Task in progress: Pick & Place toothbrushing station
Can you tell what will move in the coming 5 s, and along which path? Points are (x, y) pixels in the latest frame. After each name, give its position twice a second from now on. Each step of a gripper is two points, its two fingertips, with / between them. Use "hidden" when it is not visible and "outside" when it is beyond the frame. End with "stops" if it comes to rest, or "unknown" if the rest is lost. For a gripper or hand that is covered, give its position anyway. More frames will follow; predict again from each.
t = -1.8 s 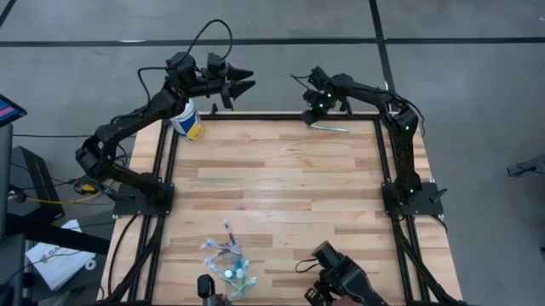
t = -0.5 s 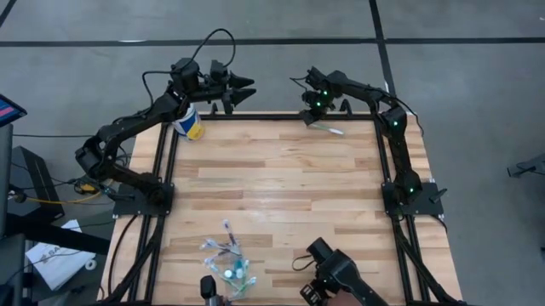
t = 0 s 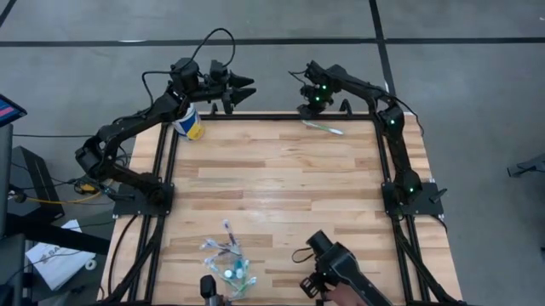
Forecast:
green and white toothbrush: (322, 128) (324, 128) (312, 128) (281, 118) (290, 134) (282, 181) (227, 236) (234, 246) (242, 255) (244, 262) (238, 266)
robot's left gripper: (254, 81)/(256, 89) (253, 79)/(255, 87) (253, 79)/(255, 88) (245, 73)/(248, 81) (246, 77)/(248, 83) (247, 87)/(247, 93) (236, 86)/(234, 93) (236, 98)/(235, 104) (234, 96)/(233, 102) (234, 96)/(233, 102) (228, 94)/(227, 100)
robot's right gripper: (304, 119)/(309, 117) (304, 127)/(308, 125) (298, 122)/(298, 122) (269, 109)/(269, 109) (283, 124)/(283, 124) (289, 165)/(289, 164) (228, 222)/(228, 222) (244, 248)/(244, 248) (249, 248)/(249, 248) (242, 246)/(242, 246) (238, 243)/(238, 243)

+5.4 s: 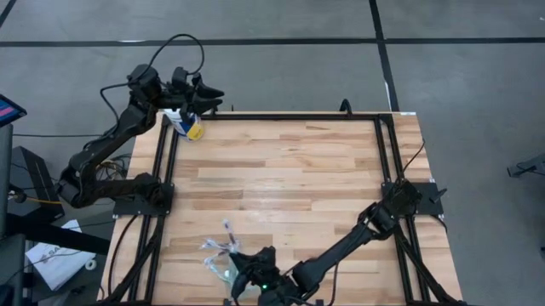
green and white toothbrush: (233, 269) (235, 272) (236, 275) (237, 277) stops
robot's left gripper: (224, 94)/(223, 100) (222, 94)/(220, 101) (223, 97)/(221, 104) (223, 97)/(221, 104) (225, 99)/(222, 106) (225, 100)/(222, 106) (206, 107)/(202, 117) (152, 112)/(145, 124) (107, 146)/(100, 162) (114, 155)/(111, 168) (126, 152)/(124, 163)
robot's right gripper: (231, 252)/(231, 252) (230, 259)/(230, 259) (230, 266)/(230, 266) (225, 271)/(232, 264) (221, 273)/(228, 265) (217, 260)/(225, 251) (244, 211)/(255, 201) (290, 181)/(301, 169) (366, 154)/(372, 141) (400, 148)/(400, 136) (379, 155)/(378, 147)

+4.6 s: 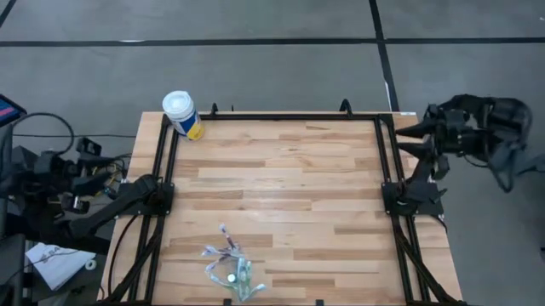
robot's left gripper: (117, 157)/(114, 169) (130, 151)/(128, 162) (153, 145)/(151, 155) (157, 144)/(156, 153) (153, 142)/(151, 152) (157, 144)/(154, 153) (169, 145)/(167, 155) (199, 148)/(199, 155) (208, 150)/(208, 156) stops
robot's right gripper: (398, 145)/(397, 133) (376, 161)/(375, 153) (371, 171)/(371, 163) (383, 135)/(385, 128) (428, 174)/(416, 163) (398, 168)/(391, 159) (422, 146)/(419, 137) (445, 146)/(446, 139) (445, 147)/(446, 139) (381, 157)/(382, 149) (345, 169)/(346, 162)

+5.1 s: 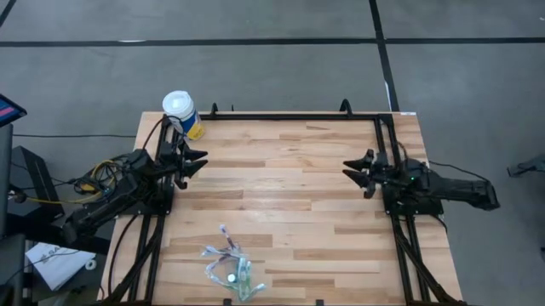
robot's left gripper: (208, 153)/(208, 160) (211, 153)/(212, 160) (203, 138)/(207, 141) (206, 141)/(210, 144) (205, 145)/(210, 148) (203, 140)/(206, 145) stops

